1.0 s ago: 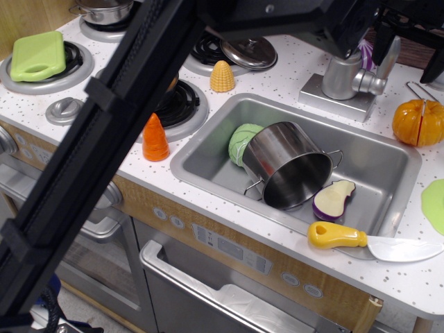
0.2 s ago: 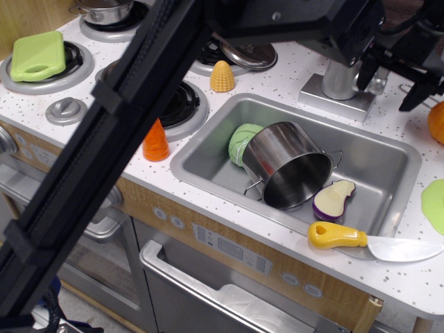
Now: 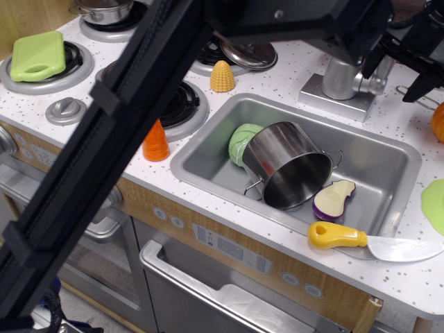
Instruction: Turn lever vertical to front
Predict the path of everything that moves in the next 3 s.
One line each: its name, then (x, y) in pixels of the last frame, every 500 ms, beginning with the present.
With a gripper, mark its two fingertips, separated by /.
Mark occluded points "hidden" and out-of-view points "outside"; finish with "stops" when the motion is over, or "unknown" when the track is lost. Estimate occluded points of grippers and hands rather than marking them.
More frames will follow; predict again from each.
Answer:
silver faucet lever: (384, 67) (384, 67) (384, 67) (383, 67) (382, 70) (378, 79) (375, 87)
black robot gripper: (366, 77)/(406, 101) (371, 52)/(411, 75) (370, 35)/(411, 56) (383, 41)/(403, 51) (380, 48)/(401, 58) (372, 70)/(393, 78) (364, 92)/(385, 99)

